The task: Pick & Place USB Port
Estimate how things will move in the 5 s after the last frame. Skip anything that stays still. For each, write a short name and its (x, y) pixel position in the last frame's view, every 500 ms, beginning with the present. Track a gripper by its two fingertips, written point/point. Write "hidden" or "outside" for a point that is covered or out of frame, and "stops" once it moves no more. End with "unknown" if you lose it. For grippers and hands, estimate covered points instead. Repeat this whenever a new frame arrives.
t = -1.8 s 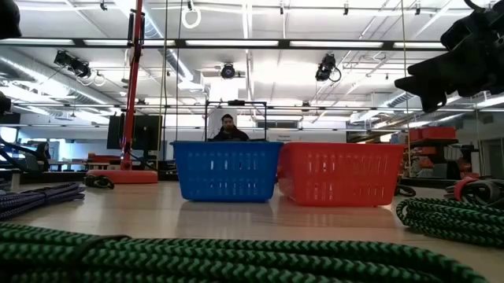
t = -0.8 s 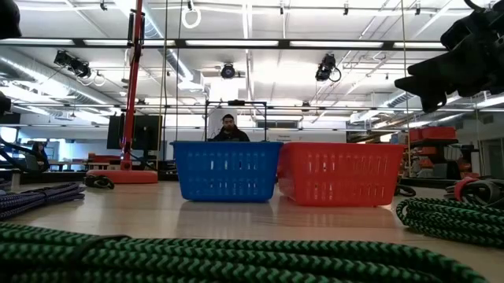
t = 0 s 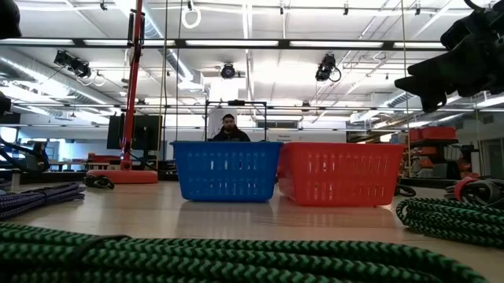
black bundled USB cable: (99, 182) (99, 182) (99, 182) (99, 182) (99, 182) (99, 182) (99, 182) (99, 183) (99, 181) (110, 160) (180, 94)
robot's left gripper: outside outside outside outside (151, 40)/(151, 39) (149, 126)/(149, 126) (124, 150)/(114, 154) (108, 175)/(89, 183) (104, 182)/(95, 187) (121, 156)/(121, 156) (267, 6)/(267, 6)
robot's right gripper: (407, 73)/(396, 85) (407, 73)/(396, 85) (407, 73)/(396, 85) (407, 73)/(396, 85) (396, 31)/(390, 46) (404, 10)/(395, 27) (402, 23)/(393, 40) (402, 23)/(392, 40) (402, 23)/(392, 40) (402, 24)/(392, 41) outside/(393, 3)

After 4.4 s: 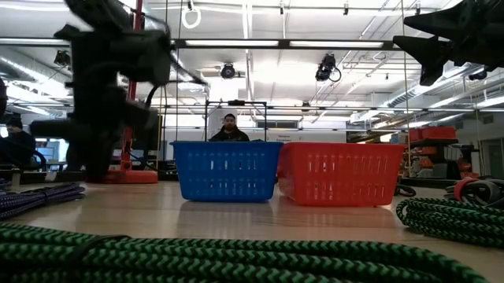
black bundled USB cable: (96, 173) (166, 107) (236, 41) (278, 2) (276, 4) (275, 6) (273, 9) (272, 10) (274, 8) (274, 8) (286, 11)
robot's left gripper: (102, 174)/(102, 175) (247, 31)/(247, 30) outside outside outside outside outside outside outside outside outside
robot's right gripper: (402, 24)/(392, 40) (400, 7)/(393, 24) outside outside outside outside outside outside outside outside outside

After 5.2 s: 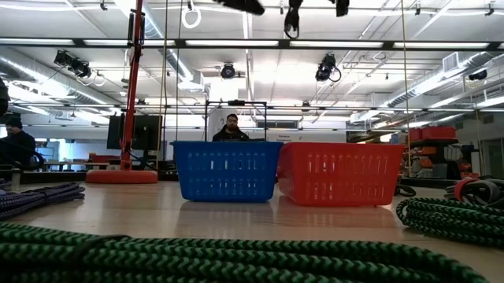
black bundled USB cable: (294, 13) (306, 46) (318, 80) (329, 108) (331, 121) (331, 138) (326, 150) (323, 170) (324, 189) stops
robot's left gripper: (260, 15)/(262, 14) (230, 37)/(231, 37) (223, 49)/(225, 49) (219, 54)/(220, 54) (218, 55)/(219, 54) (218, 55)/(219, 54) (217, 56)/(218, 55) (217, 56)/(218, 55) (213, 58)/(213, 58) stops
robot's right gripper: outside (323, 40)/(323, 40) (327, 66)/(327, 66) (321, 95)/(321, 95) (325, 103)/(325, 103) (320, 131)/(320, 131) (317, 129)/(318, 133) (310, 112)/(312, 127) (299, 79)/(305, 87) (345, 116)/(348, 113) (370, 159)/(366, 151)

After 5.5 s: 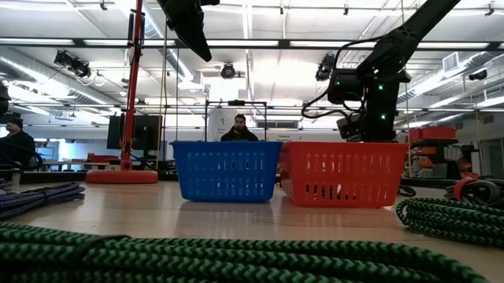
black looped USB cable: hidden hidden hidden (357, 139) (341, 73) (325, 46) (323, 76) (319, 101) (309, 119) (300, 138) (296, 145)
robot's right gripper: (375, 174)/(371, 165) (376, 185)/(370, 176) (375, 187)/(375, 186) (374, 163)/(374, 163) (335, 65)/(335, 65) (320, 26)/(320, 28) (319, 74)/(319, 75) (322, 83)/(322, 84) (319, 100)/(319, 101) (320, 101)/(321, 114) (306, 117)/(311, 121)

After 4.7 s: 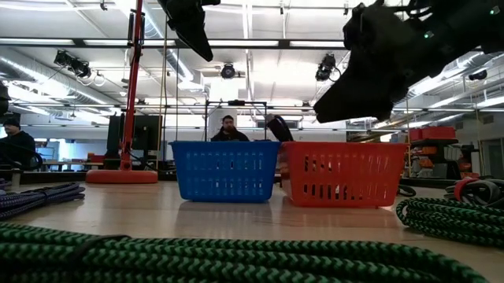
small black USB cable: hidden hidden hidden hidden hidden hidden hidden hidden hidden (239, 64) (254, 55)
robot's left gripper: (211, 60)/(211, 58) (212, 85)/(215, 84) (211, 158)/(221, 154) (220, 162)/(232, 156) (231, 175)/(243, 169) (227, 176)/(240, 170) (228, 185)/(241, 179) (234, 187)/(236, 186) (237, 157)/(239, 156) (237, 62)/(238, 60) (251, 57)/(252, 54)
robot's right gripper: (315, 110)/(319, 118) (301, 98)/(306, 101) (307, 62)/(312, 67) (307, 62)/(311, 66) (307, 60)/(309, 65) (307, 61)/(309, 66) (307, 61)/(309, 66) (307, 61)/(309, 66) (315, 79)/(318, 81) (326, 97)/(331, 95) (321, 88)/(327, 88)

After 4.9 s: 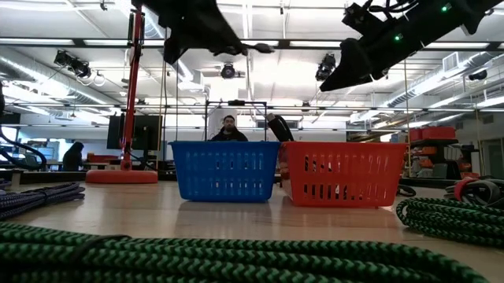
small black USB cable: (244, 49) (294, 79) (316, 129) (327, 138) (331, 147) (335, 158) stops
robot's left gripper: (240, 53)/(241, 50) (300, 82)/(302, 78) (319, 111)/(321, 107) (329, 132)/(331, 129) (325, 139)/(335, 123) (333, 118)/(341, 100) (309, 69)/(313, 57) (265, 53)/(267, 44) (245, 62)/(246, 56) (244, 64)/(246, 57) (242, 66)/(243, 60)
robot's right gripper: (321, 88)/(327, 88) (321, 88)/(327, 87) (321, 87)/(326, 87) (320, 87)/(326, 86) (321, 87)/(326, 87) (320, 87)/(325, 87) (316, 95)/(322, 95) (313, 129)/(318, 129) (306, 168)/(311, 169) (307, 166)/(314, 168) (306, 178)/(314, 179)

